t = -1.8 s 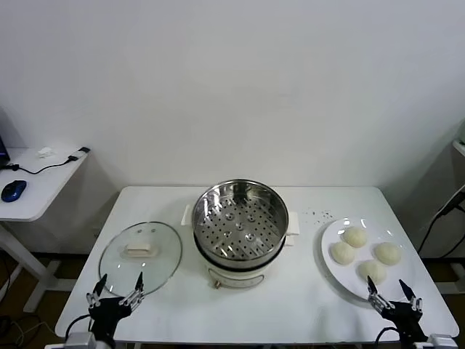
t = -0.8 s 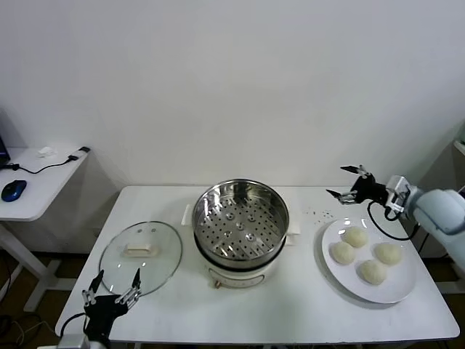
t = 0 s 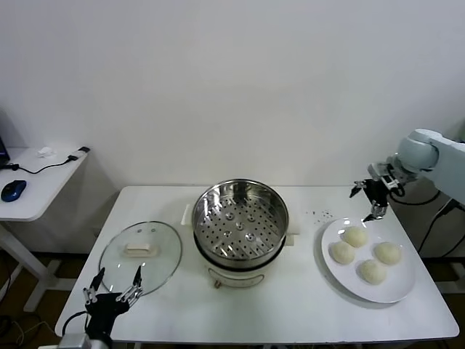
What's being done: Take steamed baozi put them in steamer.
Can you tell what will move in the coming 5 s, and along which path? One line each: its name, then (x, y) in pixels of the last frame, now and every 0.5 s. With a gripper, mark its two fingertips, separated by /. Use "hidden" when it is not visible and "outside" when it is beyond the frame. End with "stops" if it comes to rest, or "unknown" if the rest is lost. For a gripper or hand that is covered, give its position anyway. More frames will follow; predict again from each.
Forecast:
white baozi: (355, 236) (355, 236) (354, 236) (353, 236) (334, 228) (288, 208) (242, 188) (242, 194) (242, 200) stops
robot's left gripper: (102, 269)/(138, 267) (102, 272)/(136, 268) (101, 275)/(136, 272) (102, 274)/(136, 270) (101, 271)/(136, 268) (105, 266)/(140, 264) (107, 262)/(142, 261) (105, 261)/(141, 260) stops
robot's right gripper: (361, 201)/(372, 225) (363, 214)/(372, 238) (355, 221)/(360, 244) (357, 226)/(360, 245) (353, 216)/(356, 234) (291, 158)/(303, 177) (228, 183)/(250, 194) (231, 187)/(252, 193) (233, 196)/(253, 201) (229, 194)/(253, 201) (264, 163)/(288, 180)

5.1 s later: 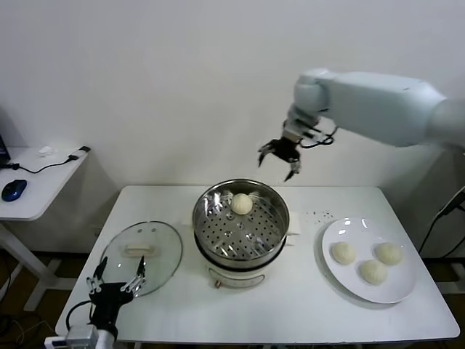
white baozi: (342, 252) (342, 252) (342, 252) (342, 252) (341, 242) (339, 230) (331, 206) (267, 188) (224, 204) (219, 212) (215, 220)
robot's left gripper: (105, 258)/(140, 256) (106, 253)/(141, 251) (107, 252)/(142, 250) (106, 254)/(141, 252) (108, 253)/(142, 252) (107, 253)/(142, 252) (108, 251)/(143, 249) (110, 247)/(146, 246) (108, 246)/(143, 245) stops
robot's right gripper: (284, 161)/(308, 179) (350, 204)/(365, 230) (354, 229)/(362, 255) (348, 238)/(353, 263) (345, 240)/(348, 263) (345, 240)/(349, 259) (323, 186)/(328, 206) (254, 177)/(258, 198) (221, 199)/(224, 219) (217, 209)/(220, 229) (217, 203)/(220, 229)

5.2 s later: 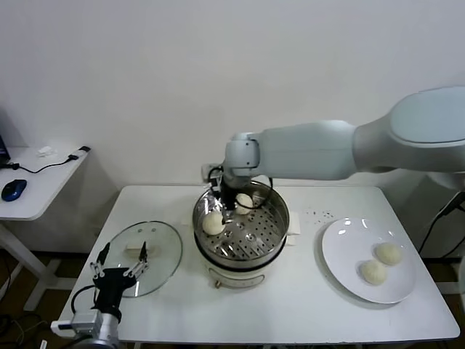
white baozi: (373, 271) (373, 271) (373, 271) (373, 271) (373, 271) (373, 271) (367, 258) (337, 211) (287, 223) (237, 236) (236, 246)
robot's right gripper: (229, 192)/(233, 218) (316, 186)/(325, 213) (368, 229)/(378, 258) (380, 248)/(389, 277) (378, 254)/(385, 282) (375, 259)/(381, 285) (370, 248)/(376, 271) (318, 177)/(331, 198) (238, 193)/(262, 208) (226, 230)/(251, 239) (225, 242)/(251, 249)

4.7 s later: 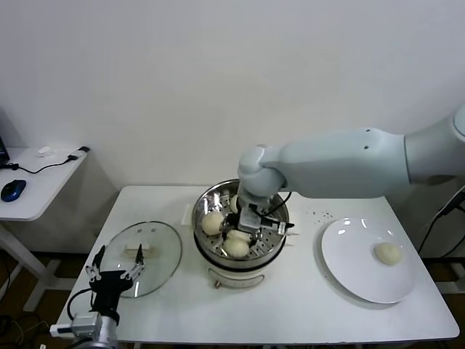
white baozi: (388, 253) (388, 253) (388, 253) (388, 253) (388, 253) (388, 253) (388, 253) (388, 253) (388, 252) (376, 228) (327, 199)
robot's right gripper: (226, 237)/(251, 245) (223, 242)/(251, 250) (235, 219)/(264, 229) (318, 171)/(343, 191) (385, 203)/(401, 229) (399, 230)/(411, 257) (394, 235)/(403, 261) (392, 240)/(399, 265) (389, 242)/(396, 264) (380, 222)/(386, 242) (323, 180)/(329, 201)

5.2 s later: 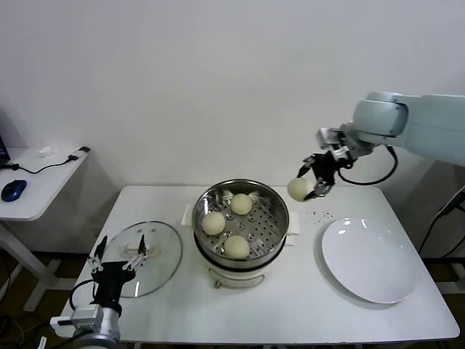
white baozi: (300, 189) (273, 207) (264, 221) stops
robot's left gripper: (104, 238)/(140, 236) (105, 236)/(141, 235) (104, 236)/(139, 235) (104, 236)/(139, 235) (103, 236)/(138, 234) (95, 232)/(131, 231) (94, 229)/(130, 229) (89, 229)/(126, 231) (91, 232)/(121, 244) (110, 242)/(126, 257) (120, 241)/(132, 256)
robot's right gripper: (299, 178)/(305, 200) (275, 197)/(278, 219) (266, 210)/(269, 231) (266, 207)/(269, 233) (269, 171)/(267, 196) (322, 127)/(303, 146) (336, 147)/(312, 160) (382, 230)/(355, 233) (396, 252)/(367, 252) (398, 258)/(368, 256) (404, 263)/(373, 260)

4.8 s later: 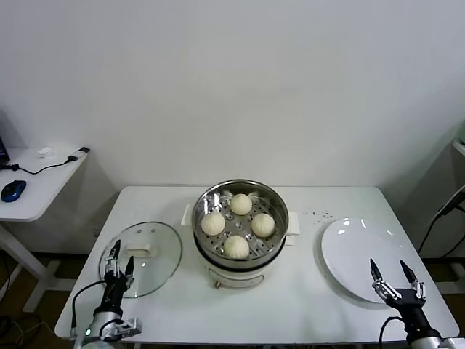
glass lid with white handle: (140, 259) (140, 259) (140, 259) (142, 257) (135, 252) (121, 231) (126, 207) (171, 204) (211, 208) (228, 213) (240, 219)
robot's left gripper: (118, 242)/(131, 257) (123, 239)/(133, 254) (123, 236)/(132, 250) (128, 238)/(131, 243) (126, 238)/(127, 240) (101, 217)/(102, 219) (104, 184)/(106, 186) (151, 178)/(152, 180) (195, 184)/(196, 186) (222, 186)/(223, 188) (229, 193)/(230, 195)
robot's right gripper: (401, 260)/(370, 258) (408, 264)/(377, 260) (411, 270)/(380, 266) (409, 274)/(377, 270) (407, 273)/(375, 269) (403, 273)/(371, 270) (395, 271)/(362, 270) (393, 272)/(360, 271) (400, 274)/(366, 272) (402, 276)/(368, 274) (406, 279)/(371, 276)

